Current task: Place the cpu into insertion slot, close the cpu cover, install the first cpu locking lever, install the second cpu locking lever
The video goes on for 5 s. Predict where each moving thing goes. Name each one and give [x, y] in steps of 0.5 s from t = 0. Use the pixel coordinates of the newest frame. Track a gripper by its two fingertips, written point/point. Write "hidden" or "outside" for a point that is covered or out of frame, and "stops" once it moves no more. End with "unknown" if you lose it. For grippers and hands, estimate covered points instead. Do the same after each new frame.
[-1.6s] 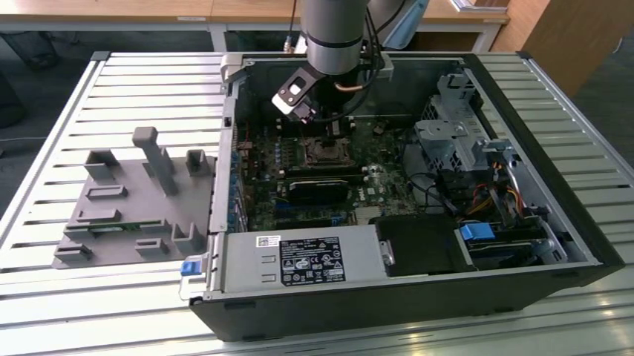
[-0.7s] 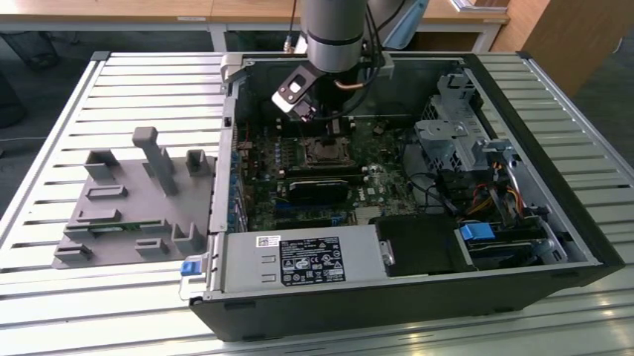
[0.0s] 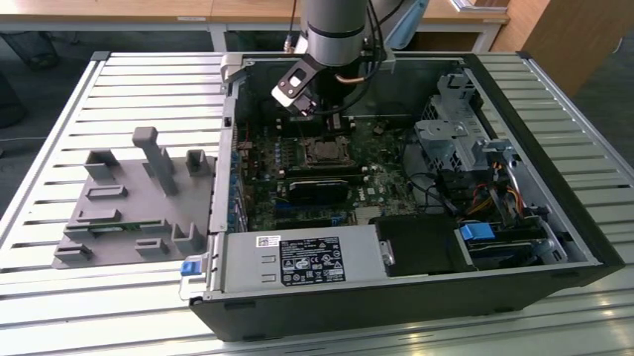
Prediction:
gripper: [328, 144]/[328, 143] [329, 140]/[328, 140] [329, 137]/[329, 136] [330, 129]/[330, 129] stops

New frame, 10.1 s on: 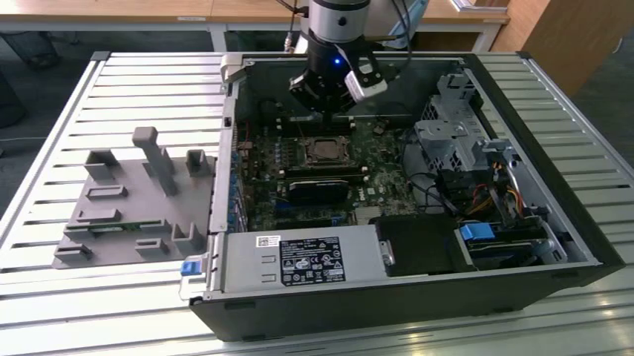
gripper: [325, 130]/[324, 130] [323, 127]/[323, 127] [320, 126]/[319, 126] [313, 127]/[313, 127] [304, 127]/[304, 127] [299, 127]/[299, 127] [292, 127]/[292, 127] [290, 126]/[289, 126] [289, 124]/[289, 124] stops

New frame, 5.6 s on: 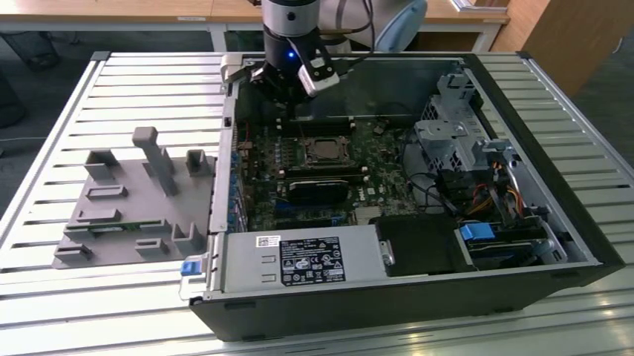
metal cpu locking lever: [300, 129] [302, 127] [304, 126] [305, 126] [307, 126] [315, 128] [322, 131] stops
gripper: [290, 120]/[290, 120] [294, 120]/[294, 120] [298, 120]/[298, 120] [298, 120]/[298, 120] [301, 120]/[301, 120] [306, 120]/[305, 120] [310, 121]/[310, 121] [312, 120]/[312, 120] [312, 121]/[312, 121] [313, 123]/[313, 123] [317, 124]/[317, 124]

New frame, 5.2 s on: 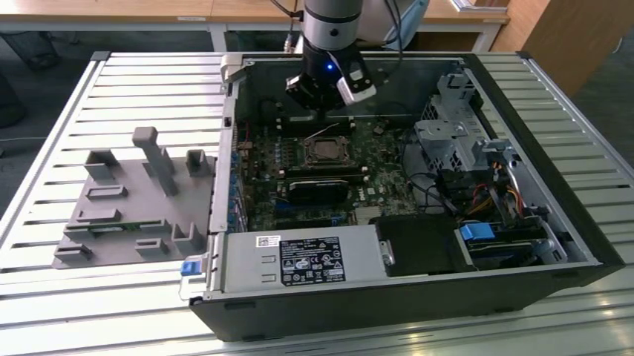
gripper: [319, 124]/[319, 124] [320, 126]/[320, 126] [321, 127]/[321, 127] [323, 128]/[323, 128] [325, 128]/[325, 128] [325, 129]/[325, 129] [326, 129]/[326, 129] stops

